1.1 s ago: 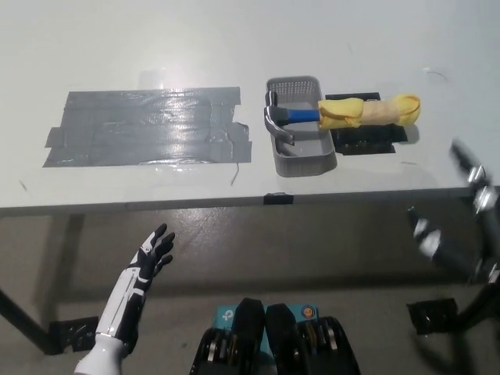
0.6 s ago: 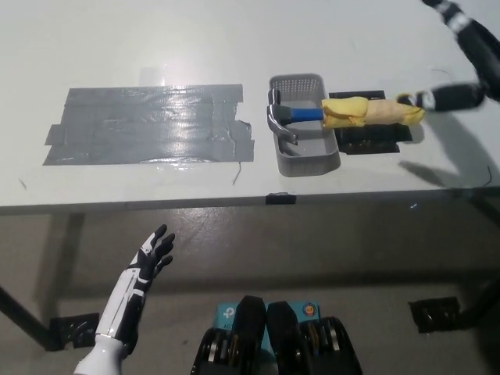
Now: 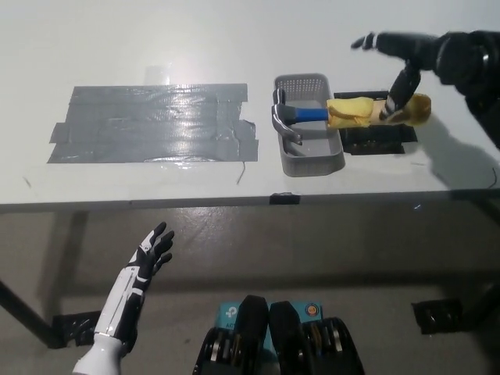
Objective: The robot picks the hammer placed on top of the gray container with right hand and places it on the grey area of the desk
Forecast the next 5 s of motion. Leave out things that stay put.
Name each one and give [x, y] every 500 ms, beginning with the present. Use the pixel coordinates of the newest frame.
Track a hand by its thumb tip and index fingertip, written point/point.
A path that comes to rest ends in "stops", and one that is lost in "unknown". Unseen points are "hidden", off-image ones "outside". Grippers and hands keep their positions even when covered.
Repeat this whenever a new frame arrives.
claw hammer with yellow-wrapped blue handle: [347, 114] [347, 114] [347, 114] [347, 114] [347, 114] [348, 115] [352, 105] [357, 53] [314, 26] [215, 56] [177, 101]
left robot hand: [152, 232]/[164, 223] [153, 228]/[165, 220] [153, 227]/[165, 218] [154, 227]/[166, 218] [154, 227]/[166, 218] [154, 228]/[165, 220] [152, 226]/[163, 218] [150, 221]/[162, 213] [151, 221]/[163, 213] [159, 224]/[171, 216] [169, 226]/[181, 219]
right robot hand: [382, 117]/[352, 46] [378, 141]/[345, 82] [372, 150]/[343, 92] [367, 158]/[344, 95] [366, 159]/[343, 95] [345, 141]/[331, 97] [350, 125]/[330, 88] [354, 73]/[340, 35] [313, 48]/[301, 5] [221, 79]/[199, 39] [184, 121]/[162, 85]

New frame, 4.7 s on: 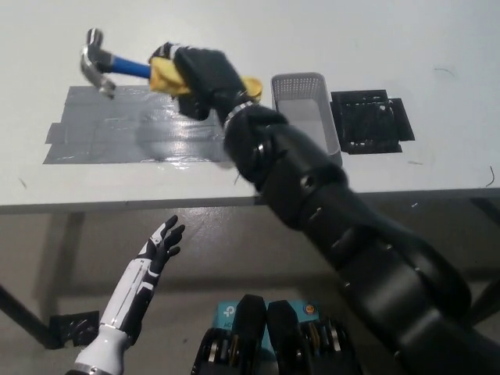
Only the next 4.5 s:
claw hammer with yellow-wrapped blue handle: [170, 75] [183, 118] [195, 153] [200, 161] stops
left robot hand: [164, 224]/[176, 216] [172, 228]/[184, 220] [182, 232]/[194, 226] [190, 228]/[203, 222] [193, 209]/[206, 202] [195, 196]/[208, 190] [194, 198]/[206, 192] [170, 206]/[182, 199] [139, 216]/[151, 208] [138, 226]/[150, 217]
right robot hand: [178, 97]/[152, 60] [187, 138]/[169, 101] [196, 170]/[184, 134] [201, 166]/[188, 93] [225, 48]/[235, 27] [289, 0]/[319, 0] [357, 110]/[405, 49] [364, 221]/[412, 126] [342, 284]/[380, 193] [334, 296]/[376, 208]

